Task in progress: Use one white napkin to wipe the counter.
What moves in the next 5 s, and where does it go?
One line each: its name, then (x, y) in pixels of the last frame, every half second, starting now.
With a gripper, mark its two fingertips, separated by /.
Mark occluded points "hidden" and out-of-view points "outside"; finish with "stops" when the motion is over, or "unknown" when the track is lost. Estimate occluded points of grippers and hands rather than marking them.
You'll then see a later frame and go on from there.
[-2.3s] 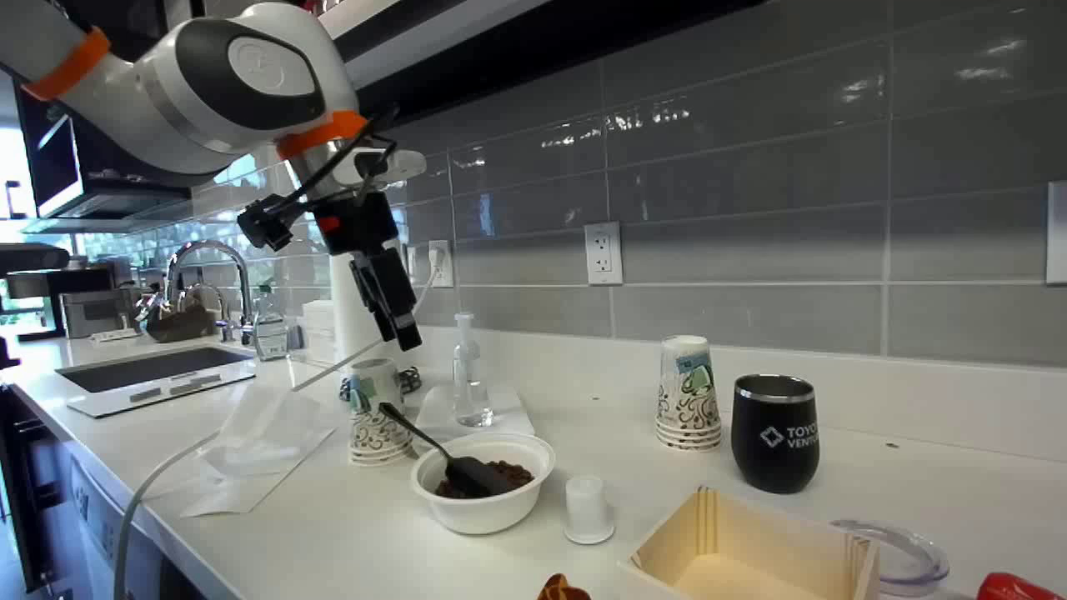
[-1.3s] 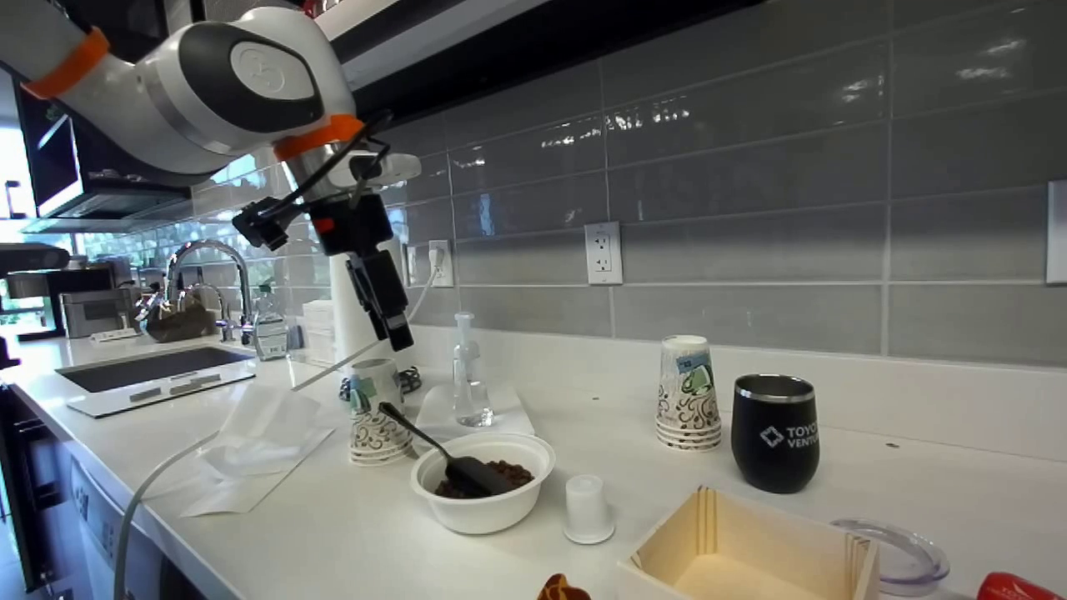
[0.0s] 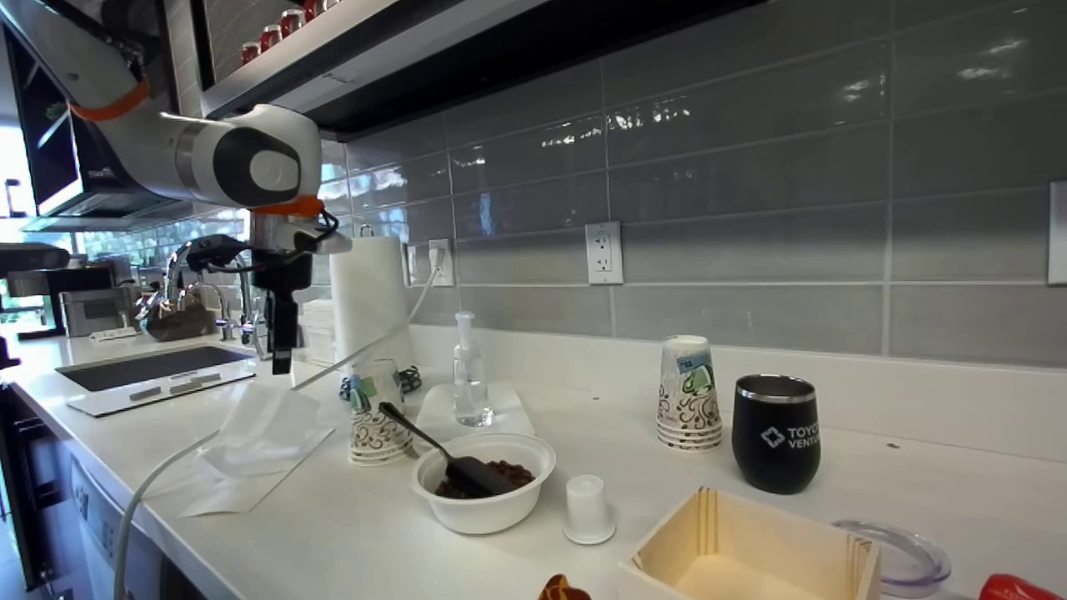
white paper napkin: (263, 432) (262, 437) (261, 442) (263, 442) (277, 422) (291, 401) (274, 403) (258, 431) (273, 457) (309, 477) (340, 499)
gripper: (284, 371)/(277, 351) (268, 415)/(270, 390) (268, 445)/(278, 415) (272, 456)/(279, 439) (282, 442)/(282, 441) (296, 402)/(296, 402) (278, 390)/(278, 390) (257, 437)/(258, 436) (285, 449)/(286, 448) (321, 478)/(322, 477) (362, 497)/(363, 496)

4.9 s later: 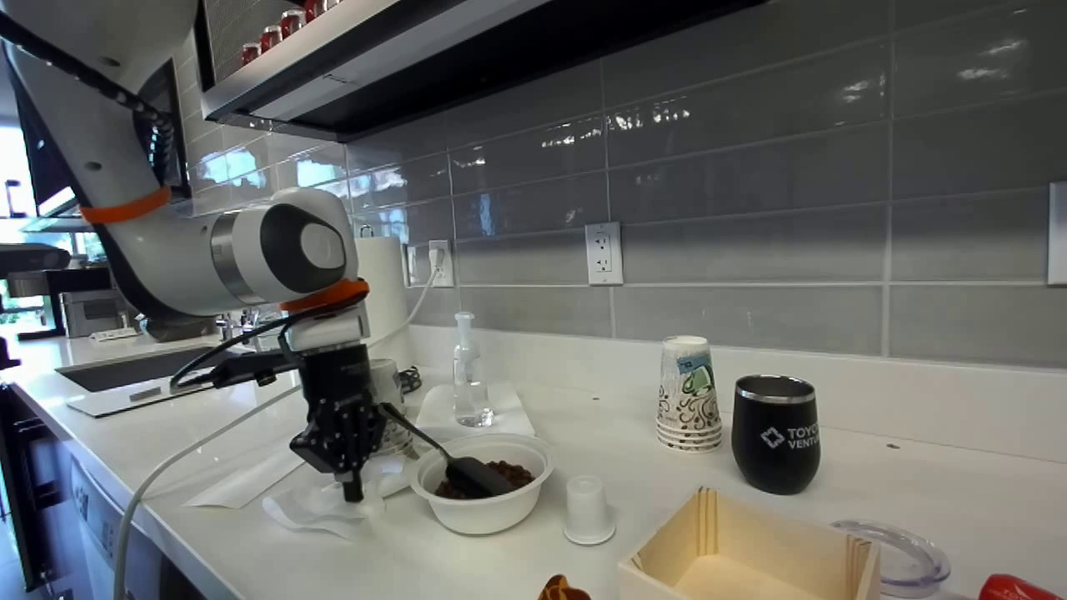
white paper napkin: (338, 502) (351, 478) (343, 472) (319, 492) (330, 520) (354, 496) (362, 471) (354, 458) (332, 485) (340, 494) (355, 490)
gripper: (357, 496)/(358, 496) (376, 479)/(377, 478) (362, 470)/(363, 469) (327, 500)/(328, 499) (347, 525)/(349, 524) (382, 490)/(383, 489) (383, 470)/(384, 469) (372, 457)/(373, 456) (339, 482)/(340, 481) (360, 517)/(362, 517) (381, 482)/(382, 481)

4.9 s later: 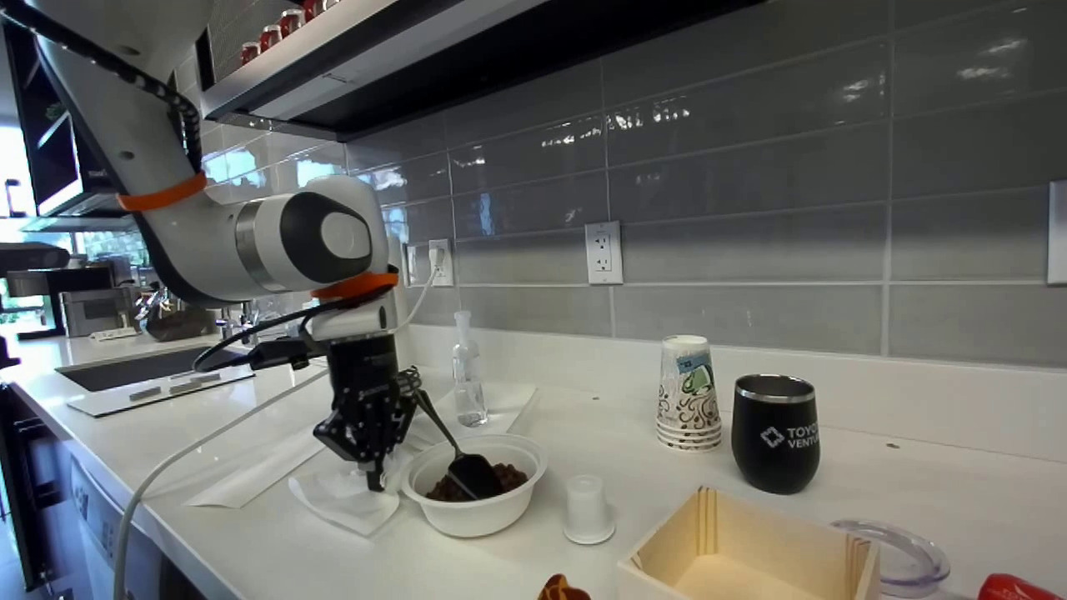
white paper napkin: (355, 493) (354, 467) (336, 460) (314, 482) (323, 485) (340, 484) (335, 482) (319, 479) (304, 459) (290, 423) (282, 402)
gripper: (380, 488)/(381, 487) (374, 461)/(375, 460) (352, 457)/(353, 456) (325, 473)/(326, 472) (328, 507)/(329, 507) (358, 491)/(359, 491) (373, 466)/(373, 465) (342, 466)/(343, 465) (317, 462)/(318, 461) (302, 410)/(303, 409) (288, 402)/(289, 402)

